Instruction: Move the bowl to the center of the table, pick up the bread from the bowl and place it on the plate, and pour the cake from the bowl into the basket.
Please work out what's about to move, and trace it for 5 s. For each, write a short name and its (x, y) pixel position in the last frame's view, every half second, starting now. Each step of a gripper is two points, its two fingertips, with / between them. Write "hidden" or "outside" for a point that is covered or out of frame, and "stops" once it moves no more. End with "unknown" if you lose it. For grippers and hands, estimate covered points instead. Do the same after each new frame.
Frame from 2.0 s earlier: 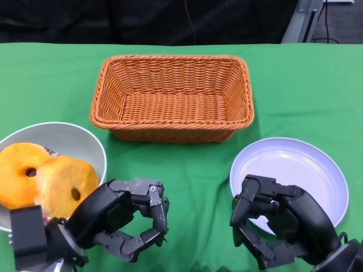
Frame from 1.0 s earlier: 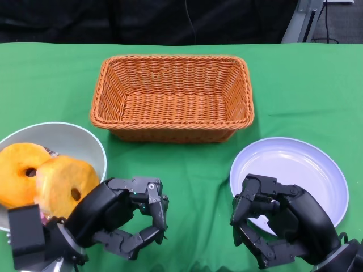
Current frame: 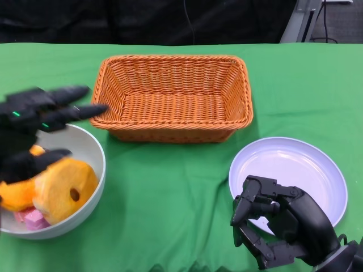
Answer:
gray bowl: (44, 180) (44, 180) (44, 180) (44, 180) (39, 173) (42, 179) (45, 185) (46, 187) (44, 187) (43, 188) (41, 188)
pale orange ring bread: (66, 189) (66, 189) (66, 189) (66, 189) (52, 173) (55, 185) (59, 198) (60, 203) (58, 203) (55, 204) (50, 205)
bright orange ring bread: (24, 176) (24, 176) (24, 176) (24, 176) (17, 173) (27, 173) (37, 172) (40, 172) (31, 173) stops
pink cake slice: (36, 217) (36, 217) (36, 217) (36, 217) (25, 207) (26, 214) (27, 221) (27, 224) (26, 226) (23, 226) (19, 225)
chocolate cake slice: (48, 159) (48, 159) (48, 159) (48, 159) hidden hidden hidden hidden (59, 163) (60, 164) (62, 166)
left gripper: (71, 153)/(89, 90) (21, 121)/(35, 86) outside outside outside outside (42, 124)/(33, 88) (38, 121)/(31, 88) (21, 117)/(18, 96) (17, 119)/(13, 99) (21, 123)/(14, 100)

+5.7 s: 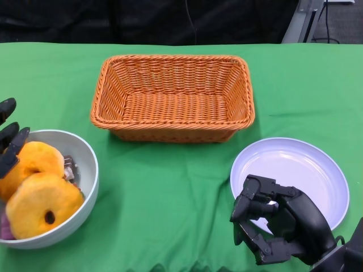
gray bowl: (38, 189) (37, 193) (39, 193) (39, 193) (39, 193) (39, 193) (39, 193) (47, 191) (62, 188) (77, 186) (101, 187)
pale orange ring bread: (44, 207) (40, 214) (40, 214) (38, 214) (38, 214) (38, 214) (38, 214) (48, 212) (64, 209) (80, 206) (104, 207)
bright orange ring bread: (31, 172) (40, 175) (48, 173) (38, 170) (37, 169) (37, 169) (37, 169) (46, 168) (61, 165) (75, 163) (99, 164)
pink cake slice: (13, 224) (8, 226) hidden hidden (8, 223) (8, 223) (8, 223) (19, 220) (35, 216) (52, 212) (76, 212)
yellow cake slice: (71, 196) (71, 203) (73, 206) (71, 205) (71, 205) (71, 205) (71, 205) (80, 204) (94, 201) (108, 198) (130, 200)
chocolate cake slice: (65, 169) (72, 176) (78, 177) (75, 176) (75, 176) (75, 176) (75, 176) (83, 174) (97, 172) (110, 169) (132, 171)
left gripper: (28, 129)/(15, 100) (42, 129)/(28, 97) (56, 124)/(43, 88) (57, 119)/(47, 79) (24, 114)/(14, 74) outside outside outside outside (50, 146)/(34, 121) (69, 148)/(53, 121)

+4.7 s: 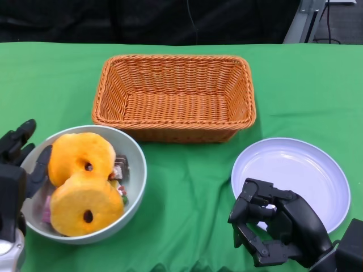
gray bowl: (83, 185) (112, 188) (139, 191) (157, 193) (162, 194) stops
pale orange ring bread: (87, 205) (116, 209) (138, 213) (155, 216) (160, 216) stops
bright orange ring bread: (81, 162) (111, 165) (137, 167) (156, 168) (163, 169) stops
pink cake slice: (59, 211) (88, 213) (111, 213) (127, 214) (133, 213) stops
yellow cake slice: (114, 197) (141, 201) (163, 204) (179, 208) (184, 210) stops
chocolate cake slice: (116, 168) (143, 172) (168, 177) (186, 181) (193, 183) stops
left gripper: (50, 146)/(34, 121) (82, 150)/(66, 122) (108, 148)/(93, 119) (126, 147)/(112, 118) (130, 145)/(117, 113) (127, 141)/(116, 105) (109, 132)/(100, 99) (99, 129)/(94, 103) (97, 131)/(98, 112) (95, 132)/(101, 120) (99, 132)/(103, 121)
right gripper: (234, 226)/(230, 221) (234, 225)/(230, 220) (235, 224)/(231, 220) (235, 225)/(231, 220) (235, 225)/(231, 221) (236, 226)/(231, 222) (238, 224)/(234, 220) (240, 213)/(232, 200) (242, 195)/(227, 169) (239, 182)/(217, 144) (217, 187)/(188, 144)

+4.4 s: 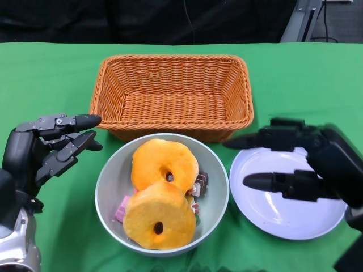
left gripper: (95, 133)/(100, 120) (98, 132)/(103, 121) (100, 131)/(104, 122) (100, 131)/(103, 122) (101, 131)/(104, 122) (100, 130)/(103, 121) (98, 129)/(102, 121) (98, 129)/(101, 120) (96, 128)/(99, 118) (96, 125)/(99, 115) (98, 125)/(103, 116)
right gripper: (243, 181)/(222, 144) (221, 186)/(194, 144) (203, 194)/(171, 150) (193, 204)/(159, 164) (194, 209)/(160, 171) (185, 209)/(156, 168) (178, 216)/(155, 169) (171, 222)/(150, 177) (167, 229)/(146, 181) (162, 230)/(142, 177) (162, 232)/(140, 176)

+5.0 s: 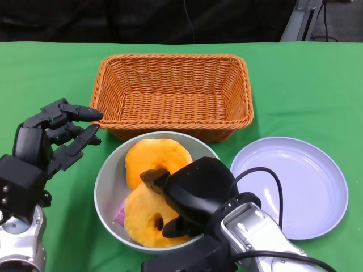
pale orange ring bread: (159, 214) (157, 216) (156, 215) (158, 210) (159, 204) (162, 186) (195, 164) (246, 150) (287, 157) (295, 176) (291, 187)
right gripper: (162, 232)/(140, 176) (157, 229)/(135, 179) (155, 225)/(130, 181) (156, 217)/(134, 177) (157, 210)/(136, 170) (162, 190)/(144, 150) (194, 167)/(181, 124) (245, 151)/(239, 109) (286, 156)/(285, 116) (295, 174)/(295, 138) (289, 184)/(286, 149)

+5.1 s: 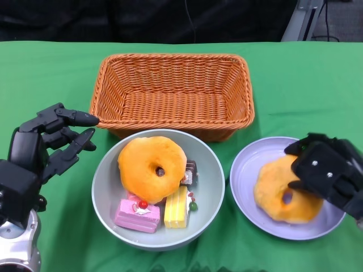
pale orange ring bread: (289, 189) (294, 188) (298, 188) stops
left gripper: (94, 129)/(99, 121) (95, 130)/(100, 121) (96, 130)/(101, 122) (96, 130)/(101, 122) (96, 130)/(101, 121) (95, 128)/(99, 120) (94, 125)/(98, 117) (93, 123)/(97, 115) (92, 121)/(96, 113) stops
right gripper: (288, 185)/(284, 151) (278, 185)/(272, 140) (268, 185)/(260, 129) (252, 191)/(234, 135) (229, 189)/(204, 137) (213, 194)/(185, 147) (205, 197)/(175, 157) (199, 199)/(168, 162) (193, 201)/(162, 168) (187, 203)/(156, 173) (185, 198)/(155, 174)

